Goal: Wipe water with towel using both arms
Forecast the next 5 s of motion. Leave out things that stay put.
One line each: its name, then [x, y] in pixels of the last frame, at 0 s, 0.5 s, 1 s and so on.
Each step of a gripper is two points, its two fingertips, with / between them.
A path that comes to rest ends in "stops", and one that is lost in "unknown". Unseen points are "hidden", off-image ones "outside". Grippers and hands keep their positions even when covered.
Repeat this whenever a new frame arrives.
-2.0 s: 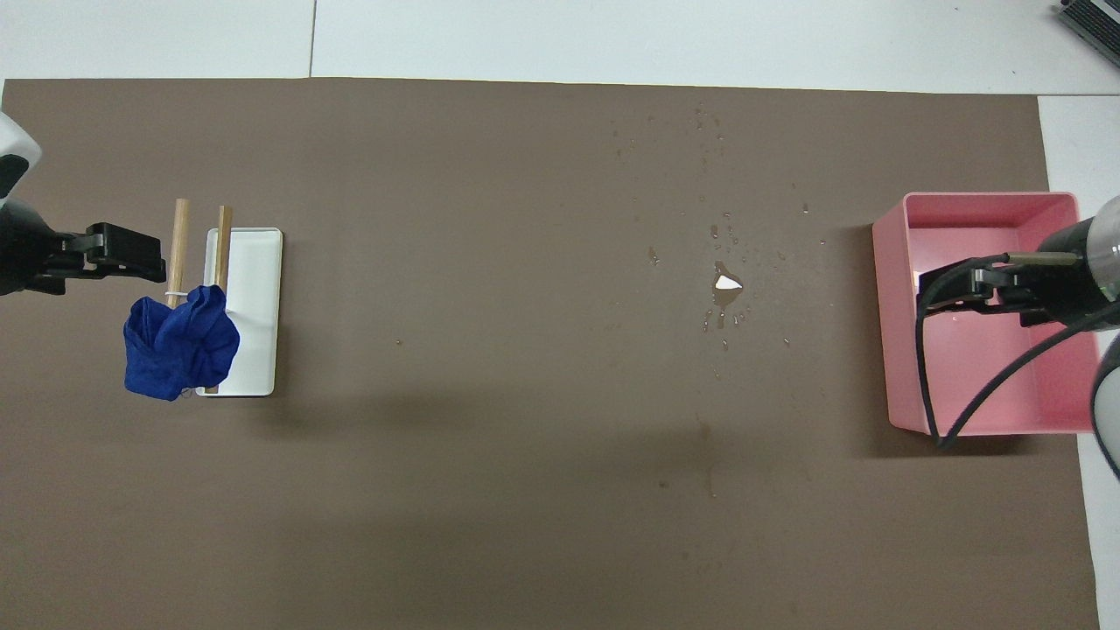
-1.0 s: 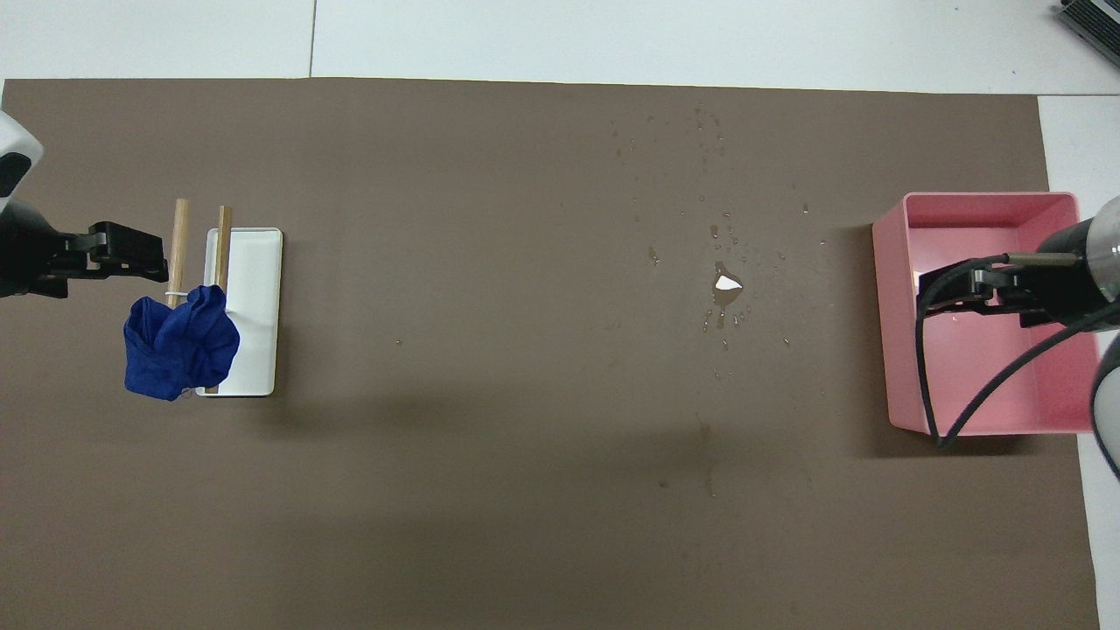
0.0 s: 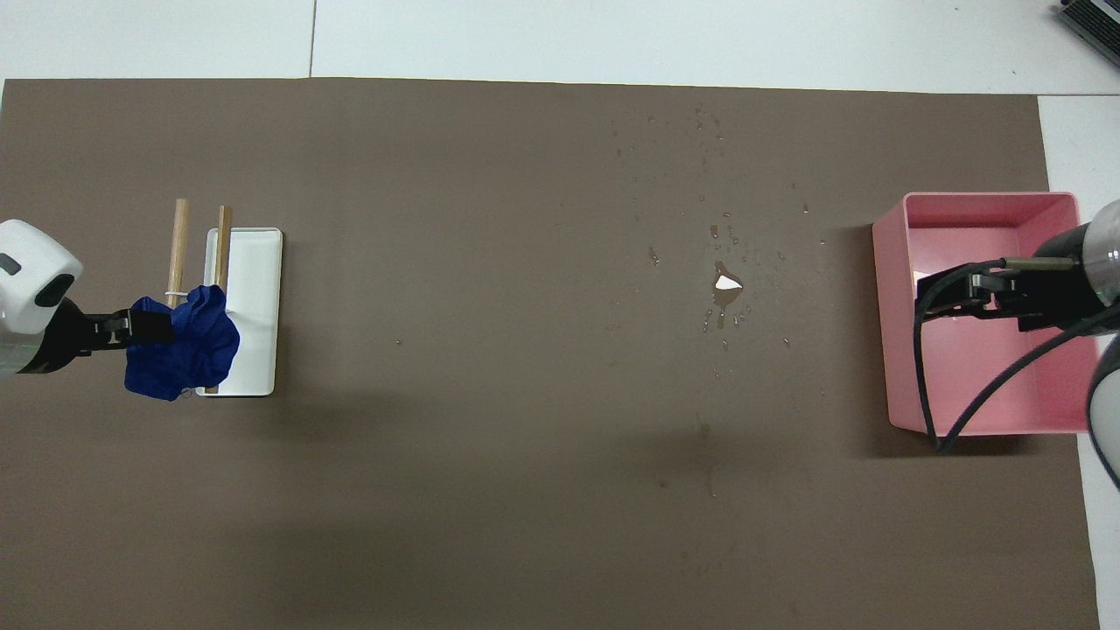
blue towel: [180, 343] [180, 343] [181, 341] [192, 328] [234, 312] [372, 320] [505, 328] [583, 312] [603, 296] [600, 285] [600, 285]
robot's left gripper: [163, 331]/[83, 344] [185, 342]/[109, 353] [170, 343]/[145, 347] [177, 335]/[160, 343] [217, 304]/[205, 317] [363, 316]/[357, 334] [478, 319]/[478, 340] [558, 307]/[564, 329] [585, 286]/[594, 308] stops
robot's right gripper: [1020, 320]/[923, 311] [1019, 321]/[922, 312] [1020, 321]/[922, 312] [1019, 323]/[922, 314] [990, 323]/[897, 295] [837, 330]/[771, 262] [722, 323]/[689, 233] [656, 320]/[634, 228] [627, 335]/[604, 245] [605, 343]/[582, 256] [591, 307]/[586, 285]

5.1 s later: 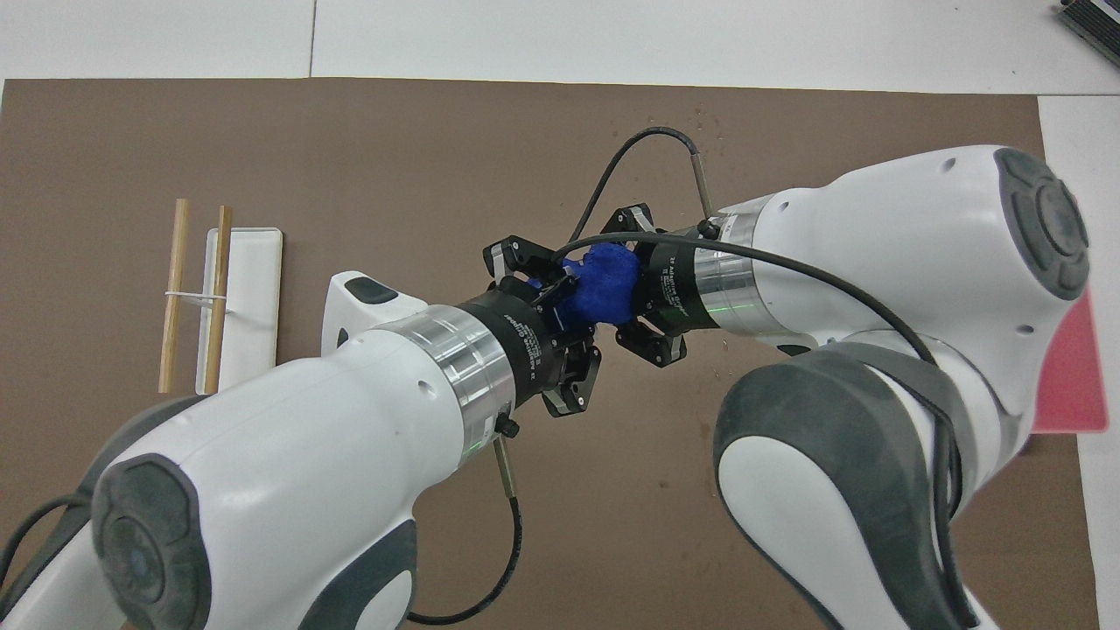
blue towel: [600, 285] [609, 289] [706, 209] [728, 169] [721, 166] [716, 201] [724, 257] [716, 329] [701, 404] [699, 385] [700, 344]
robot's left gripper: [586, 276]/[597, 303] [504, 228]/[530, 324] [319, 204]/[312, 298] [211, 221]/[168, 299] [139, 285]/[56, 321] [101, 311]/[1, 318] [115, 324]/[19, 323] [171, 292]/[81, 279] [161, 297]/[71, 285] [164, 306]/[72, 296] [163, 316]/[70, 308]
robot's right gripper: [591, 304]/[586, 287] [618, 291]/[611, 275] [710, 198]/[706, 184] [743, 161]/[740, 149] [726, 166]/[723, 155] [719, 207]/[715, 197] [729, 263]/[724, 253] [725, 334]/[719, 323] [713, 408]/[707, 398] [704, 411]/[697, 401] [709, 343]/[704, 333]

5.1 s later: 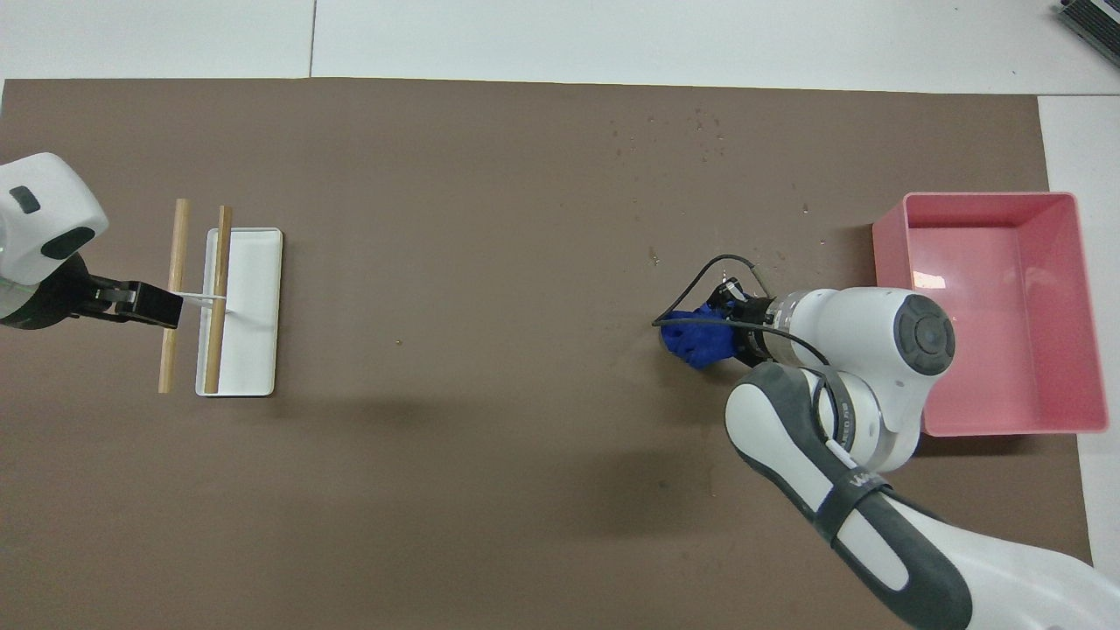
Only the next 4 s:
blue towel: [700, 338] [799, 266] [947, 293] [986, 334] [954, 366] stops
robot's left gripper: [167, 315]/[75, 306] [170, 299]/[78, 291] [170, 299]/[78, 291] [174, 300]/[82, 292] [175, 300]/[83, 292] [176, 299]/[85, 291] stops
robot's right gripper: [712, 330]/[707, 320] [798, 258]/[793, 246] [973, 285]/[964, 276] [977, 332]/[968, 324] [992, 368]/[956, 340] [1043, 341]/[977, 314] [1012, 294]/[926, 285] [1040, 276]/[940, 264] [1063, 297]/[963, 284]

